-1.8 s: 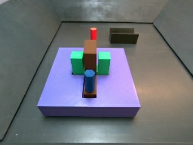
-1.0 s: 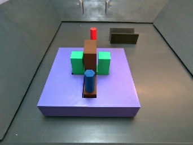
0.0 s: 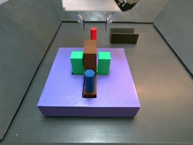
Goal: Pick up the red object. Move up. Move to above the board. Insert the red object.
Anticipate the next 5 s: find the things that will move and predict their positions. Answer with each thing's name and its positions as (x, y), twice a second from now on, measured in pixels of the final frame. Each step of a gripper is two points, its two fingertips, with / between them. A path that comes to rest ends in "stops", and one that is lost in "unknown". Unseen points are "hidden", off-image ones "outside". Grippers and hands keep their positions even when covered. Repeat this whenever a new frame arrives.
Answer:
red peg: (93, 40) (94, 39) (95, 39) (95, 39) (95, 39) (95, 26) hidden hidden (91, 1) (90, 3) (90, 16)
gripper: (106, 30)/(84, 30) (101, 35)/(88, 35) (99, 34)/(90, 34) (100, 34)/(91, 34) (100, 34)/(91, 34) (101, 20)/(90, 20) outside outside outside outside (98, 6)/(83, 4)

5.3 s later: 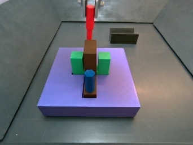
red peg: (90, 24) (90, 32) (91, 39) (92, 43) (92, 46) (92, 46) (92, 46) (91, 46) (91, 47) (91, 47) hidden
gripper: (97, 17)/(83, 15) (97, 25)/(84, 24) (98, 31)/(85, 30) (98, 38)/(86, 36) (99, 39)/(87, 38) (99, 40)/(88, 38) (99, 40)/(88, 37) (98, 40)/(87, 37) (97, 41)/(86, 38) (97, 41)/(87, 37) (97, 42)/(88, 37)

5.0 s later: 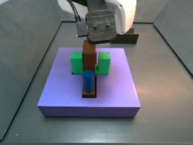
red peg: hidden hidden (91, 46) (91, 46) (90, 47) (91, 45) (92, 42) (91, 41) (90, 44) (88, 49) (90, 50)
gripper: (97, 42)/(88, 37) (98, 41)/(89, 36) (97, 41)/(90, 35) (97, 41)/(91, 35) (95, 44)/(89, 37) (98, 42)/(92, 36) (98, 38)/(92, 32) (96, 35)/(90, 29) (95, 39)/(90, 33) (90, 46)/(85, 40) (93, 47)/(89, 41)

